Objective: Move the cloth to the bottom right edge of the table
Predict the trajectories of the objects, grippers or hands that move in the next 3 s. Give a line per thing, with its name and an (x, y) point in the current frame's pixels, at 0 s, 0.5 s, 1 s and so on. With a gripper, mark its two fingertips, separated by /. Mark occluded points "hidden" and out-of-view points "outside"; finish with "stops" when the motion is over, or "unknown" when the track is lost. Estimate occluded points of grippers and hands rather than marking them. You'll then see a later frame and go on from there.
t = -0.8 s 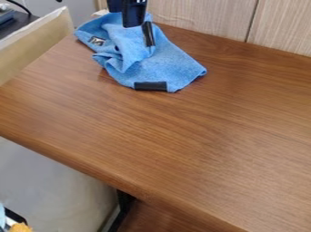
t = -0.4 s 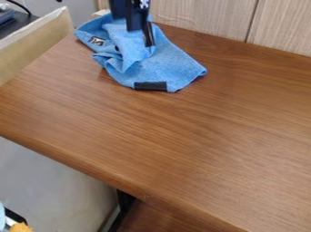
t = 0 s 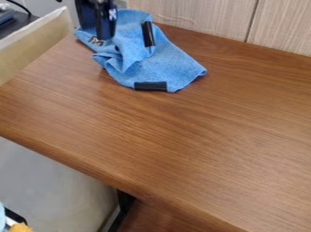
blue cloth: (141, 52) (141, 52) (142, 53) (159, 58) (193, 76) (213, 97) (216, 105)
black robot gripper: (87, 29)/(104, 39) (98, 53)/(115, 70) (99, 54)/(116, 73) (116, 58)/(133, 79) (147, 72)/(161, 97) (162, 90)/(174, 118) (161, 90)/(172, 115)

